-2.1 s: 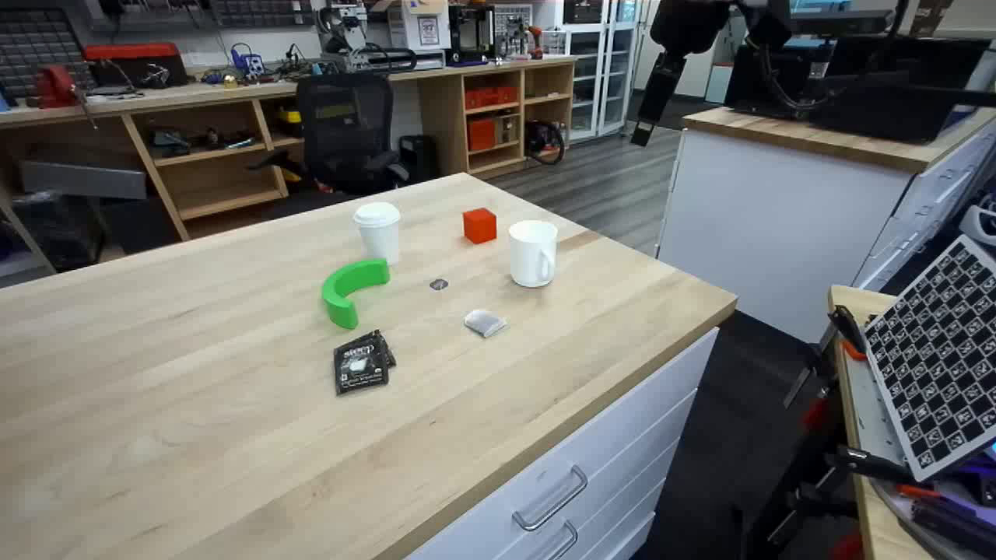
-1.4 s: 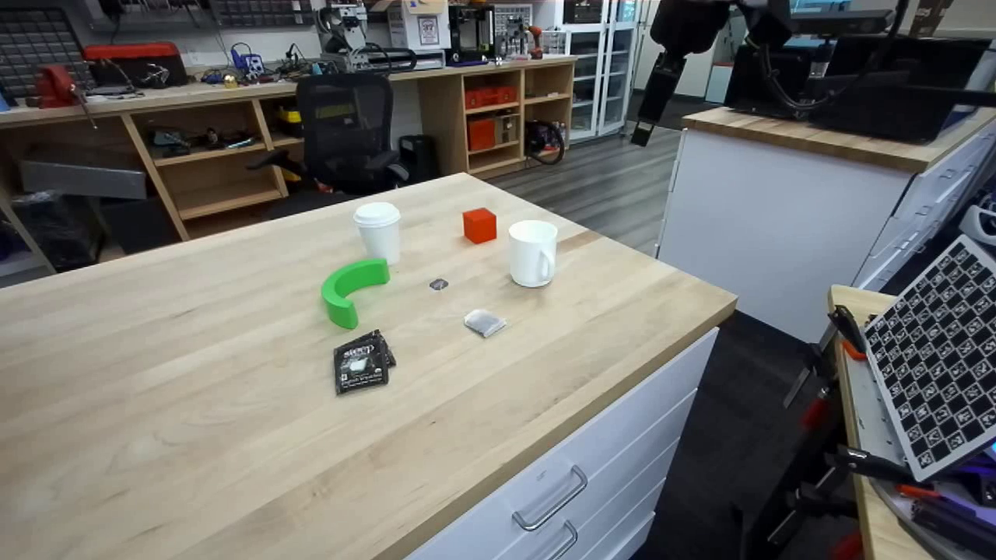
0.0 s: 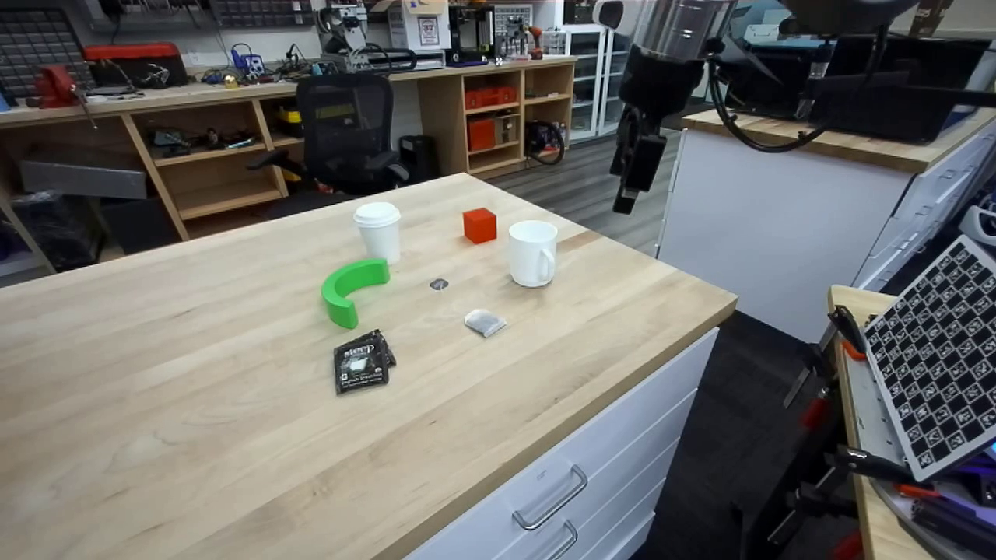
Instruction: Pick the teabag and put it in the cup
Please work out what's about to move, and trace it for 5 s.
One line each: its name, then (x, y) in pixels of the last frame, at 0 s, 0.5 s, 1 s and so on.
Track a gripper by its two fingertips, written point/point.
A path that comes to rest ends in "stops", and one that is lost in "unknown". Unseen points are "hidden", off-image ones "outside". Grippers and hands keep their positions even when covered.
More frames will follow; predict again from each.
gripper: (616, 174)/(620, 208) (581, 192)/(591, 227) (560, 242)/(573, 275) (534, 267)/(547, 301) (525, 275)/(540, 310) (530, 285)/(550, 321) (512, 309)/(534, 344) (480, 287)/(498, 323) (489, 287)/(505, 321) (492, 302)/(510, 337) (490, 305)/(508, 340)

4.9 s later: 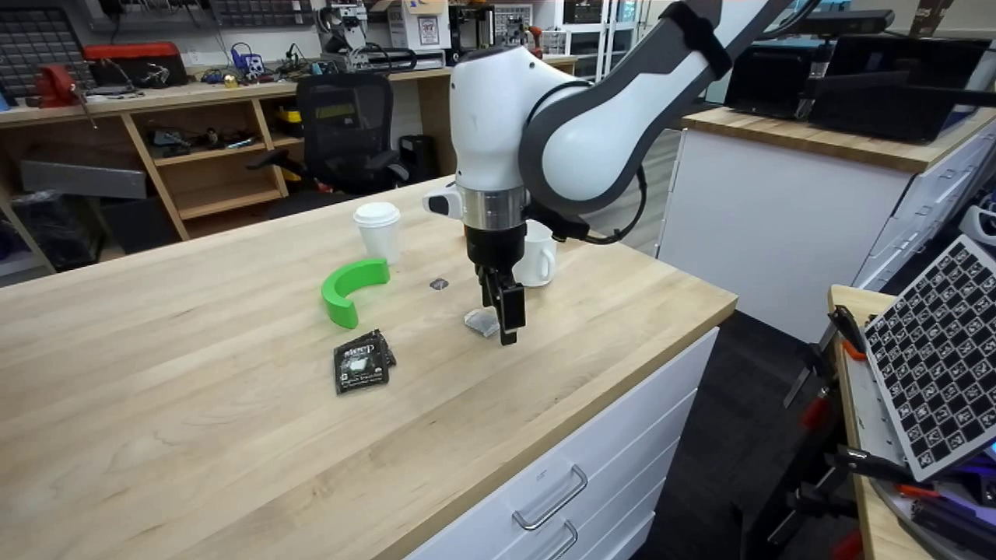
teabag: (484, 322) (483, 323) (483, 323) (473, 315) (427, 250) (421, 173) (462, 147) (504, 131) (548, 157) (559, 171) (565, 183)
gripper: (491, 306)/(509, 340) (489, 311)/(503, 338) (492, 321)/(497, 331) (483, 317)/(484, 319) (431, 255)/(432, 257) (432, 176)/(432, 178) (456, 130)/(456, 132) (520, 140)/(520, 142) (559, 163)/(559, 166) (571, 176)/(571, 178) (576, 183)/(576, 185)

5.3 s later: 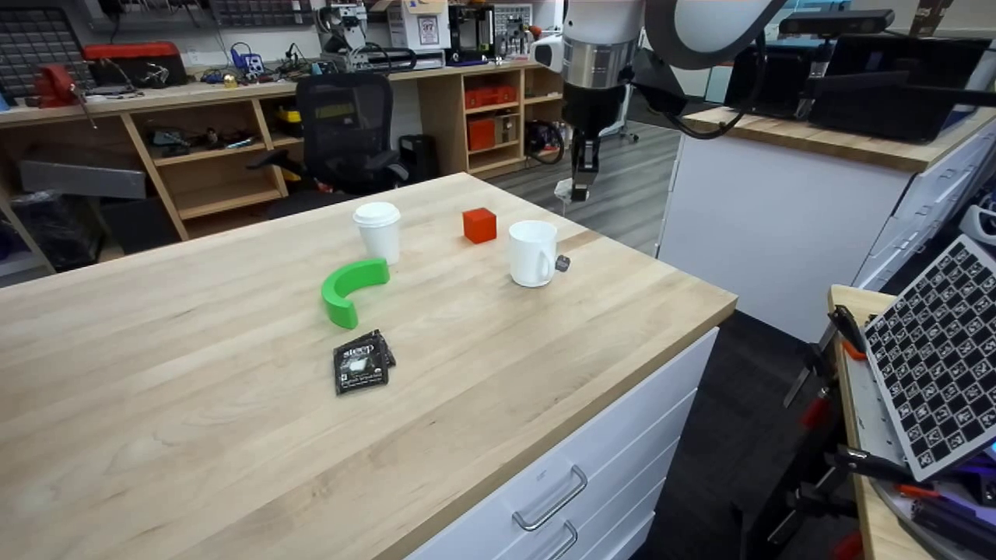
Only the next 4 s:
teabag: (568, 190) (554, 196) (541, 204) (536, 216) (531, 229) hidden hidden hidden hidden
gripper: (577, 195)/(578, 197) (562, 212)/(562, 214) (551, 208)/(551, 210) (547, 214)/(547, 216) (533, 220)/(535, 228) (526, 201)/(531, 226) (528, 176)/(532, 209) stops

